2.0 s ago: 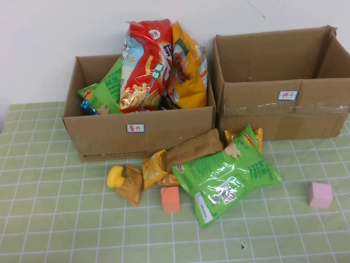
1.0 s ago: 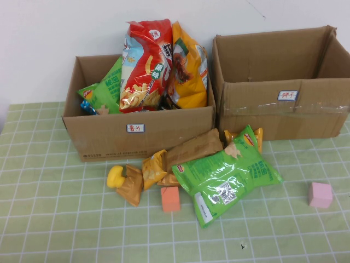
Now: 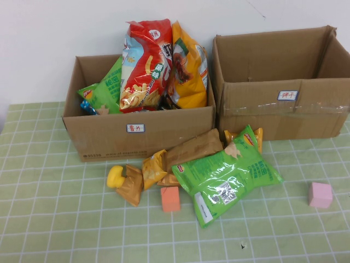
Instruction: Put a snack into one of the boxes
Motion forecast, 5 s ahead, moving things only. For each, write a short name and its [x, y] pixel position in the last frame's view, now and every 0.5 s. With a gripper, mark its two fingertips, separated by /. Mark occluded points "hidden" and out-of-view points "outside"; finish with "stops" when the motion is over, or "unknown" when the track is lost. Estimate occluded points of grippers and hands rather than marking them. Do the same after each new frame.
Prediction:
small brown snack packet: [130, 185] [130, 185] [130, 185] hidden hidden [130, 185] [131, 185] [133, 184] [136, 183] [131, 161] [174, 72]
small yellow snack packet: [154, 169] [154, 169] [154, 169] [154, 169] [154, 169] [154, 169] [155, 168] [157, 167] [160, 165] [166, 157] [155, 171]
yellow rubber duck: [116, 177] [116, 177] [116, 177] hidden hidden [116, 177] [116, 176] [115, 174] [114, 173] [125, 178] [126, 176]
robot's left gripper: outside outside [29, 148]/[29, 148] [109, 167]/[109, 167] [119, 178]/[146, 197] [116, 177]/[141, 191] [124, 177]/[144, 187] [127, 182]/[146, 193] [137, 188]/[140, 189] [131, 161]/[132, 162] [170, 83]/[172, 84]

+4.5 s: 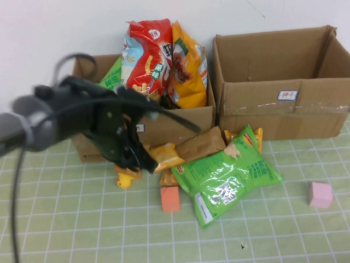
small brown snack packet: [131, 161] [174, 72] [241, 38] [263, 41] hidden hidden hidden hidden hidden hidden hidden
small yellow snack packet: [166, 157] [155, 171] stops
robot's left gripper: [131, 161]/[132, 162] [170, 83]/[172, 84] [244, 29]/[246, 30] [263, 46]/[266, 47] [257, 46]/[260, 47] [239, 64]/[265, 75] [198, 28]/[199, 29] [154, 110]/[154, 110] [113, 180]/[113, 180] [120, 177]/[139, 189] [150, 166]/[174, 180]

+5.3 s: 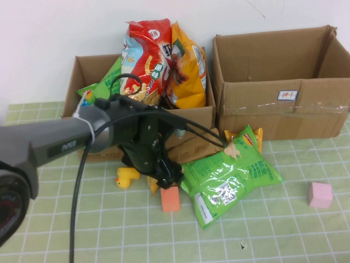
small yellow snack packet: [155, 171] [151, 174] [151, 168] [162, 124] [205, 63] hidden hidden hidden hidden hidden hidden
orange cube: [170, 199] [161, 196] [153, 197] stops
robot's left gripper: [146, 170]/[169, 183] [148, 171]/[155, 176] [149, 174]/[153, 177] [149, 151]/[153, 154] [183, 66]/[187, 68] [254, 46]/[261, 50] [236, 34]/[244, 38] [156, 39]/[156, 39] [115, 72]/[115, 72] [18, 141]/[18, 142] outside

